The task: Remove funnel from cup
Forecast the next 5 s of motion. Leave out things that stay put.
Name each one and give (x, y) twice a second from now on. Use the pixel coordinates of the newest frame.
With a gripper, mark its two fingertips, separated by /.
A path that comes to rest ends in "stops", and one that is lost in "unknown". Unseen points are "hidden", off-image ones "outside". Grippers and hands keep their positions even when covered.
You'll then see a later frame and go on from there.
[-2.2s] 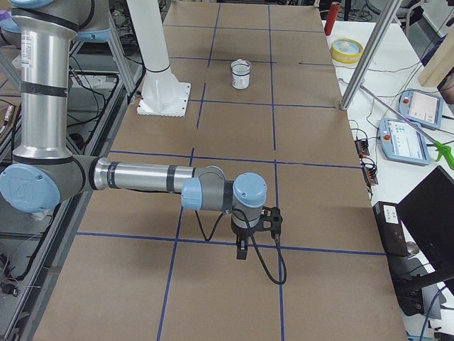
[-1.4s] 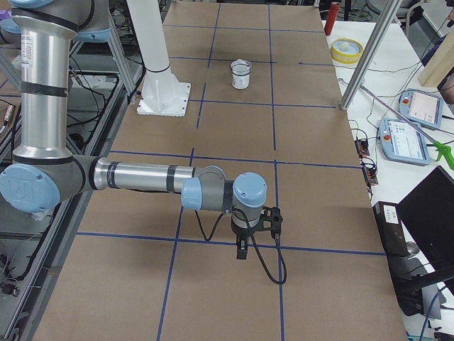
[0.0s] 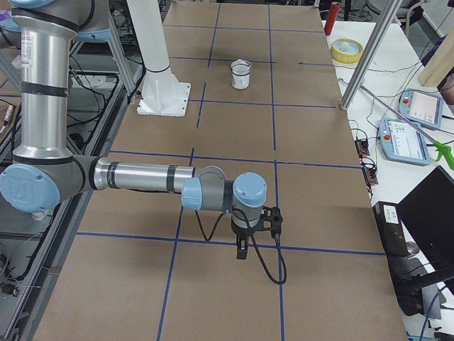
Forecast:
clear glass funnel: (241, 69) (241, 69) (241, 69) (241, 69) (241, 69) (241, 69) (241, 69) (241, 69) (248, 63) (257, 54) (268, 48)
robot's left gripper: outside (264, 12)/(268, 17) (264, 30)/(272, 35) (255, 45)/(266, 50) (248, 57)/(260, 63) (242, 64)/(254, 70) (243, 68)/(254, 73) (247, 71)/(250, 73) (247, 70)/(248, 70) (255, 59)/(255, 59) (276, 47)/(276, 47)

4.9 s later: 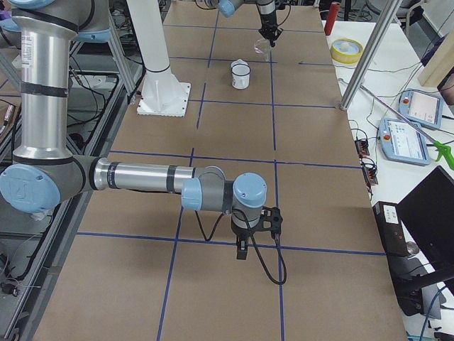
clear glass funnel: (263, 48) (282, 50) (294, 54) (295, 58) (290, 63) (285, 68) (283, 70) (285, 70) stops
robot's left gripper: (270, 49)/(271, 49) (290, 46)/(290, 45) (301, 49)/(301, 49) (297, 55)/(297, 55) (287, 64)/(288, 63) (285, 65)/(286, 65) (287, 64)/(287, 64) (289, 64)/(289, 64) (289, 65)/(290, 64) (284, 64)/(292, 58) (272, 63)/(282, 60)

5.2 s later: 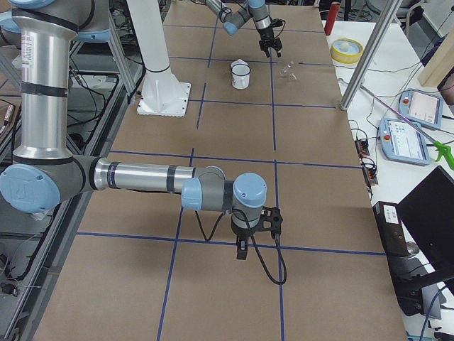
white lid with knob: (240, 65) (240, 65) (240, 65) (240, 65) (240, 65) (240, 63) (242, 58) (245, 54) (244, 60) (243, 64) (242, 66)
robot's left gripper: (268, 60)/(278, 59) (255, 51)/(264, 55) (243, 52)/(251, 58) (237, 59)/(244, 66) (235, 61)/(242, 67) (236, 63)/(240, 66) (239, 53)/(243, 55) (242, 50)/(246, 52) (241, 57)/(246, 60) (240, 61)/(244, 64) (239, 63)/(243, 65)

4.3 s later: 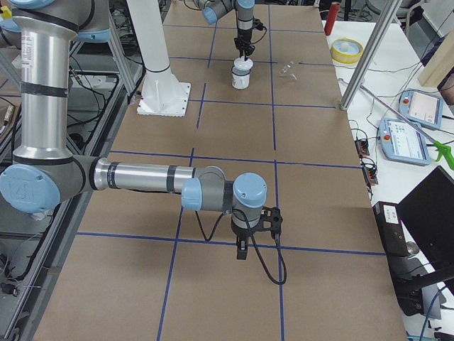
robot's left gripper: (240, 60)/(244, 63) (239, 62)/(243, 65) (238, 63)/(242, 66) (237, 64)/(242, 67) (236, 60)/(245, 66) (251, 43)/(259, 50) (266, 14)/(270, 21) outside/(263, 2) outside stops

